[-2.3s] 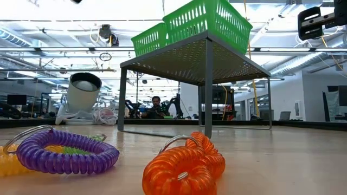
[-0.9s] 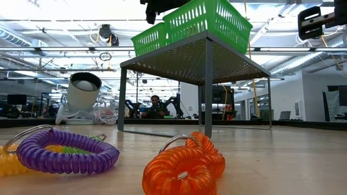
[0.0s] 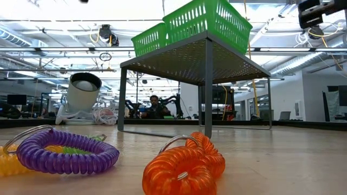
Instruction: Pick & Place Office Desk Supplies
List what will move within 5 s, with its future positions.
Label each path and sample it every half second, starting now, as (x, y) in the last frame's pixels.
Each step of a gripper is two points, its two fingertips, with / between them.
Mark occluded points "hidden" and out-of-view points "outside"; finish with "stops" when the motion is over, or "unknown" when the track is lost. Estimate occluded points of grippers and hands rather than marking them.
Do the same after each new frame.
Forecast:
orange coil keychain: (183, 167) (183, 167) (183, 167) (183, 167) (183, 167) (163, 170) (129, 167) (98, 165) (95, 163) (82, 158) (66, 164)
purple coil keychain: (66, 152) (66, 152) (66, 152) (66, 152) (66, 152) (66, 152) (66, 152) (55, 148) (53, 149) (45, 150) (45, 150)
robot's right gripper: outside outside outside outside outside/(210, 30) (208, 74)/(191, 92) (185, 74)/(179, 83) (166, 73)/(166, 74) (144, 58)/(143, 72) (158, 65)/(148, 79) (160, 53)/(160, 53)

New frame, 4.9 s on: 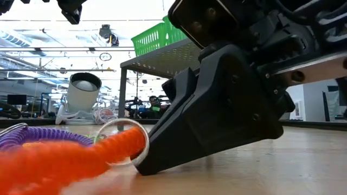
orange coil keychain: (65, 161) (69, 172) (73, 183) (73, 183) (73, 183) (73, 183) (73, 183) (62, 186) (105, 118) (77, 181) (81, 188)
robot's left gripper: outside outside outside outside outside (135, 27)/outside (135, 133)/outside (102, 161)/(44, 173) (139, 156)/(138, 156) (135, 129)/(135, 129) (104, 96)/(95, 92)
robot's right gripper: (159, 64)/(157, 65) outside outside outside outside outside outside outside stops

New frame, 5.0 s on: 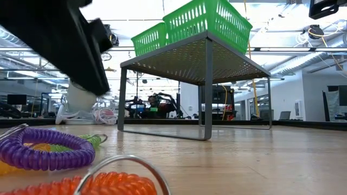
orange coil keychain: (81, 188) (81, 188) (81, 188) (81, 188) (81, 188) (81, 188) (81, 188) (81, 188) (88, 179) (99, 164) (110, 150)
purple coil keychain: (42, 148) (42, 153) (40, 136) (83, 61) hidden hidden hidden hidden hidden hidden hidden
yellow coil keychain: (16, 158) (14, 159) (10, 156) stops
robot's left gripper: (104, 96)/(95, 92) (72, 142)/(57, 145) (73, 153)/(61, 158) (123, 31)/(122, 29) outside outside (207, 1)/outside outside outside (168, 115)/(52, 98) (135, 157)/(107, 187)

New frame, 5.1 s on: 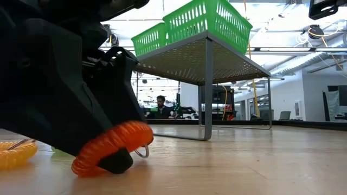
orange coil keychain: (112, 147) (107, 147) (113, 102) hidden hidden hidden hidden hidden hidden hidden hidden
robot's left gripper: (135, 157)/(108, 187) (126, 172)/(107, 190) (142, 121)/(139, 123) outside outside outside (204, 4)/outside (200, 11)/outside outside (108, 70)/(91, 57) (96, 140)/(84, 151)

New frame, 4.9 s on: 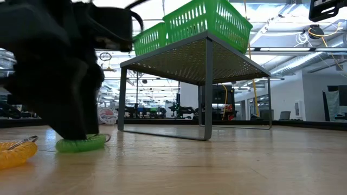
green coil keychain: (82, 144) (85, 143) (81, 142) (109, 97) hidden hidden hidden hidden hidden hidden hidden
robot's left gripper: (95, 136)/(80, 147) (93, 146)/(82, 155) (93, 149)/(92, 150) (115, 104)/(115, 104) outside outside outside outside outside outside outside

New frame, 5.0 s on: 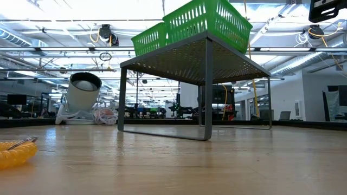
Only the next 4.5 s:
yellow coil keychain: (10, 154) (10, 154) (12, 155) (14, 155) (60, 91) hidden hidden hidden hidden hidden
robot's left gripper: outside (44, 104)/outside (47, 161)/(6, 180) (31, 174)/(11, 184) (77, 89)/(66, 86) outside outside outside outside outside

